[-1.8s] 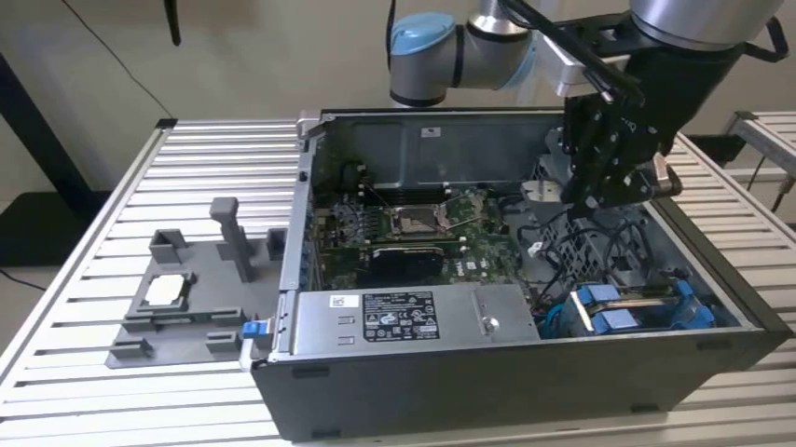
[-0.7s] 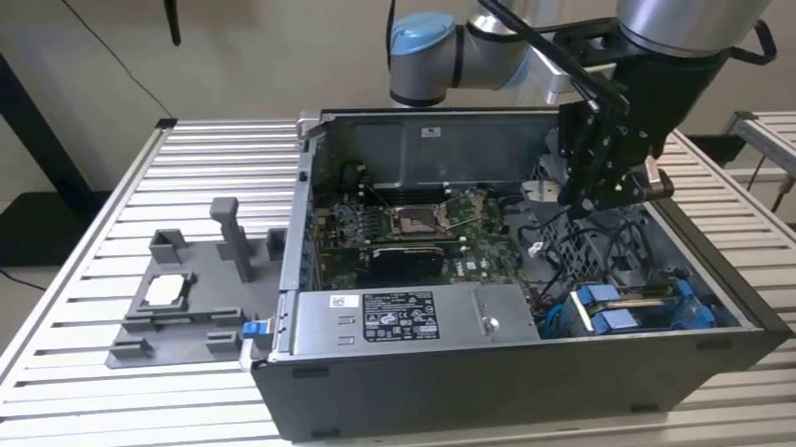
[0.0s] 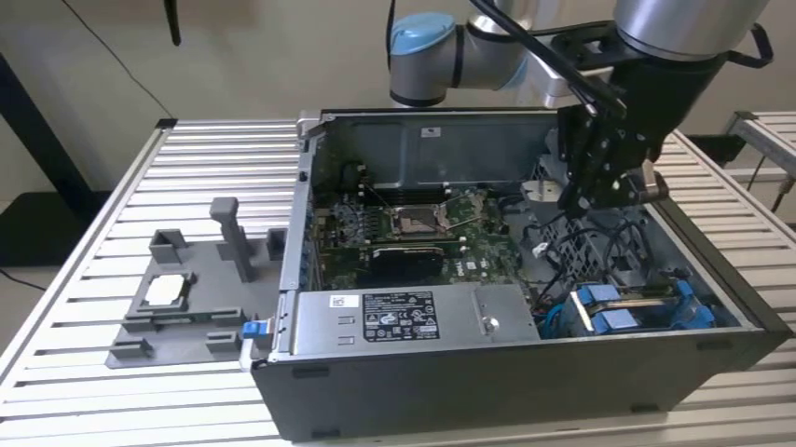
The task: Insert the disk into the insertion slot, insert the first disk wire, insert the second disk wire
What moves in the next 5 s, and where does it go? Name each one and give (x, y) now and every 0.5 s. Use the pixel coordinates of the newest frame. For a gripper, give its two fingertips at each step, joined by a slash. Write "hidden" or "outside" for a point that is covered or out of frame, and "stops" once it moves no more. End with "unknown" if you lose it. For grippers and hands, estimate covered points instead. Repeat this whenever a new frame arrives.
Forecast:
black disk cable: (527, 242) (530, 244) (530, 245) (527, 244) (526, 243) (526, 243) (528, 243) (531, 244) (534, 244) (537, 245) (544, 246)
gripper: (566, 205)/(573, 216) (567, 209)/(571, 215) (570, 212)/(573, 216) (572, 214)/(575, 218) (572, 214)/(575, 220) (570, 216)/(576, 226) (575, 216)/(582, 226) (577, 218)/(584, 227) (576, 220)/(582, 229) (585, 227)/(588, 232) (595, 235)/(598, 240)

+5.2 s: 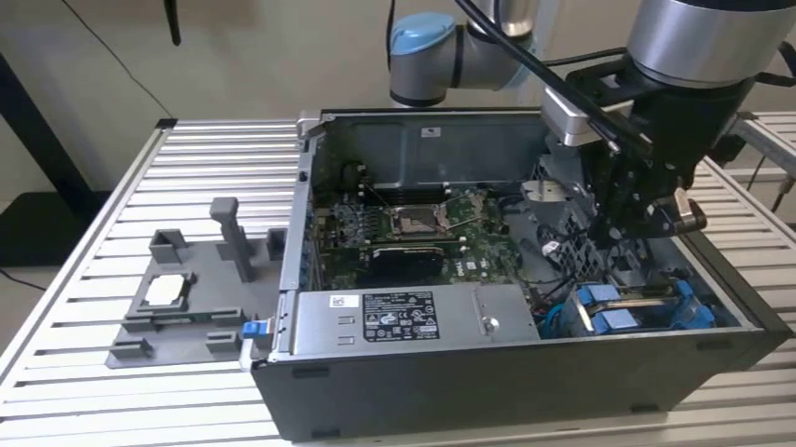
black disk cable: (547, 247) (553, 249) (558, 252) (561, 254) (564, 256) (567, 258) (569, 259) (571, 260) stops
gripper: (598, 238)/(602, 243) (609, 247)/(613, 252) (620, 254)/(624, 260) (626, 259)/(630, 264) (625, 262)/(629, 267) (626, 264)/(629, 270) (629, 267)/(632, 272) (629, 270)/(632, 275) (632, 273)/(635, 278) stops

